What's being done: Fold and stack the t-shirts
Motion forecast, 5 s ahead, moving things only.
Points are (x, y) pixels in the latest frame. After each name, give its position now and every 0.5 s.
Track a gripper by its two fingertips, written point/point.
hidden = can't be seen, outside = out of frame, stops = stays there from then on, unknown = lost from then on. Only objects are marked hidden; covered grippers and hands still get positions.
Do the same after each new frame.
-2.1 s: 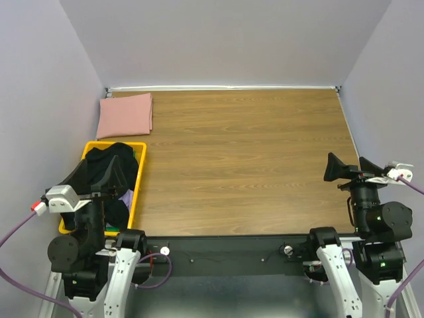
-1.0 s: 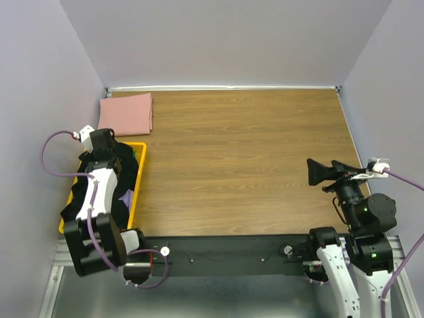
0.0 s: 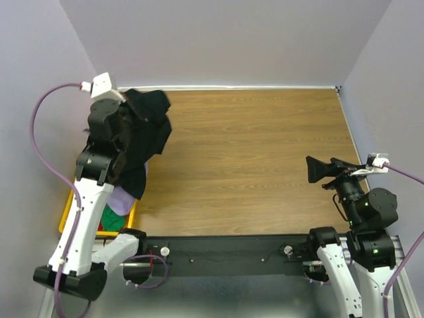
black t-shirt: (136, 139) (119, 139) (89, 171) (120, 189) (121, 189) (121, 189) (121, 189) (121, 189) (121, 188) (126, 181) (174, 154)
lavender t-shirt: (125, 187) (152, 160) (119, 181) (89, 189) (89, 189) (89, 189) (89, 189) (89, 189) (90, 189) (91, 189) (97, 189)
robot's left gripper: (139, 104)/(139, 104) (107, 111)/(107, 111) (68, 112)/(68, 112) (115, 146)/(121, 143) (116, 147)/(134, 138) (105, 164)/(119, 151) (136, 142)/(153, 135) (159, 164)/(173, 165) (149, 162)/(156, 163) (164, 143)/(164, 143) (185, 82)/(185, 82)
robot's right gripper: (309, 155)/(331, 157) (310, 154)/(331, 155) (307, 154)/(328, 155) (307, 156)/(328, 157) (307, 158)/(327, 159) (305, 161)/(325, 161) (278, 169)/(292, 169) (277, 169)/(290, 168) stops

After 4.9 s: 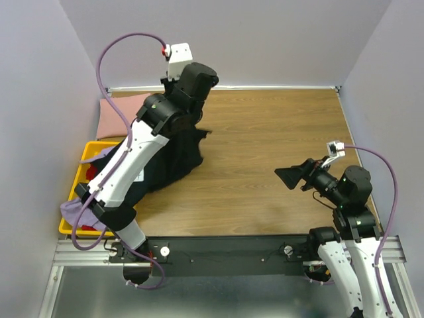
black t-shirt: (156, 166) (249, 109) (291, 180) (290, 180) (290, 180) (290, 180) (290, 180) (291, 179) (290, 177) (290, 177) (292, 173)
robot's left gripper: (177, 92)/(177, 92) (261, 65)/(261, 65) (207, 111)/(226, 111) (147, 160)/(164, 155) (101, 168)/(116, 156) (99, 172)/(115, 158) (98, 125)/(120, 113) (150, 145)/(169, 144) (156, 153)/(174, 152) stops
robot's right gripper: (277, 169)/(290, 166) (291, 156)/(309, 155) (292, 159)/(311, 158) (290, 161)/(308, 161) (290, 161)/(308, 161) (286, 160)/(303, 162) (278, 169)/(295, 178) (280, 190)/(293, 199) (276, 178)/(286, 185) (279, 177)/(286, 182) (281, 174)/(281, 174)

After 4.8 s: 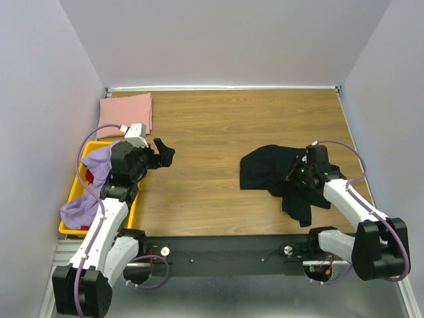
black t-shirt: (290, 177) (295, 167) (295, 168) (291, 168) (290, 168) (283, 169) (238, 166) (224, 161) stops
robot's left gripper: (156, 150)/(174, 149) (156, 149)/(174, 149) (172, 153)/(189, 155) (178, 153)/(196, 155) (170, 153)/(189, 155) (170, 152)/(189, 155) (170, 152)/(189, 154) (167, 152)/(186, 154) (155, 157)/(176, 155) stops
robot's right gripper: (282, 178)/(282, 178) (274, 122)/(274, 122) (265, 41)/(265, 41) (265, 103)/(272, 105) (273, 175)/(288, 180) (271, 189)/(275, 190) (216, 146)/(220, 146) (218, 159)/(228, 157) (199, 167)/(208, 162) (205, 161)/(208, 160) (215, 156)/(215, 156)

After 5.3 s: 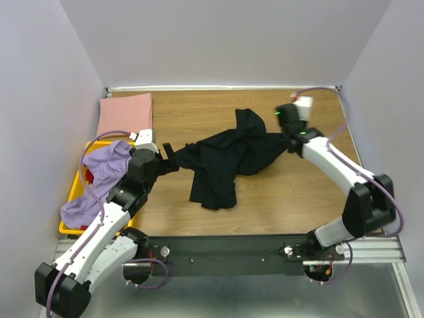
black t-shirt: (229, 157) (237, 157) (237, 157) (237, 157) (237, 157) (236, 157) (221, 158) (231, 171) (236, 170) (246, 171) (252, 174)
robot's left gripper: (156, 157)/(176, 155) (169, 163)/(187, 161) (171, 165)/(186, 162) (168, 161)/(180, 158) (168, 161)/(179, 157) (175, 160)/(175, 160) (143, 130)/(143, 130) (146, 149)/(146, 149) (151, 150)/(151, 150) (160, 151)/(160, 151) (168, 152)/(168, 152)
robot's right gripper: (296, 134)/(296, 134) (296, 137)/(304, 140) (271, 151)/(278, 154) (265, 152)/(273, 155) (264, 153)/(272, 156) (267, 155)/(275, 158) (282, 167)/(289, 172) (278, 145)/(287, 151) (252, 144)/(261, 148) (305, 157)/(312, 166) (270, 125)/(280, 129)

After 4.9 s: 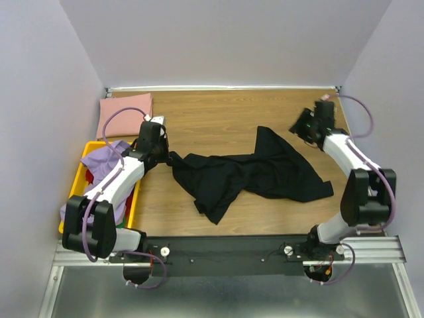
black t-shirt: (252, 174) (252, 174) (252, 174) (251, 172) (240, 142) (219, 96) (211, 114) (223, 170) (232, 190) (236, 181) (240, 177)
robot's left gripper: (168, 155)/(168, 155) (169, 155)/(169, 155) (169, 153)/(169, 153) (169, 153)/(169, 153) (159, 97)/(159, 97) (109, 18)/(109, 18) (30, 53)/(30, 53) (120, 56)/(120, 56) (172, 108)/(172, 108) (176, 97)/(176, 97) (177, 102)/(177, 102)
robot's right gripper: (289, 129)/(299, 135) (257, 131)/(266, 133) (256, 127)/(263, 128) (260, 126)/(260, 126) (277, 96)/(277, 96) (348, 36)/(348, 36) (400, 64)/(400, 64) (343, 89)/(343, 89) (304, 140)/(304, 140) (308, 123)/(308, 123) (311, 124)/(311, 124)

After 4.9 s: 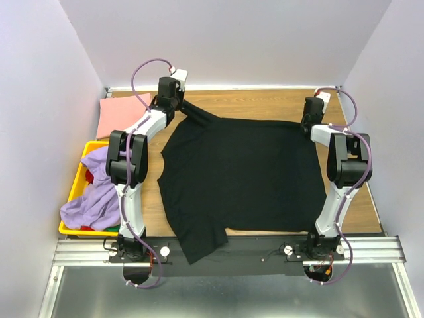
black t-shirt: (240, 176) (240, 179) (240, 182) (240, 187) (240, 189) stops
robot's left gripper: (177, 100)/(177, 100) (175, 107)/(175, 107) (172, 122)/(172, 122) (172, 141)/(172, 141) (171, 147)/(171, 147) (171, 149)/(171, 149) (181, 153)/(181, 153) (187, 164)/(187, 164) (185, 179)/(185, 179) (166, 158)/(183, 152) (160, 139)/(166, 137)
robot's right gripper: (311, 124)/(311, 124) (316, 128)/(316, 128) (319, 139)/(319, 139) (319, 146)/(319, 146) (317, 153)/(317, 153) (313, 157)/(318, 159) (305, 141)/(321, 148) (297, 141)/(312, 147) (293, 143)/(309, 149) (295, 142)/(310, 149) (297, 136)/(310, 143)

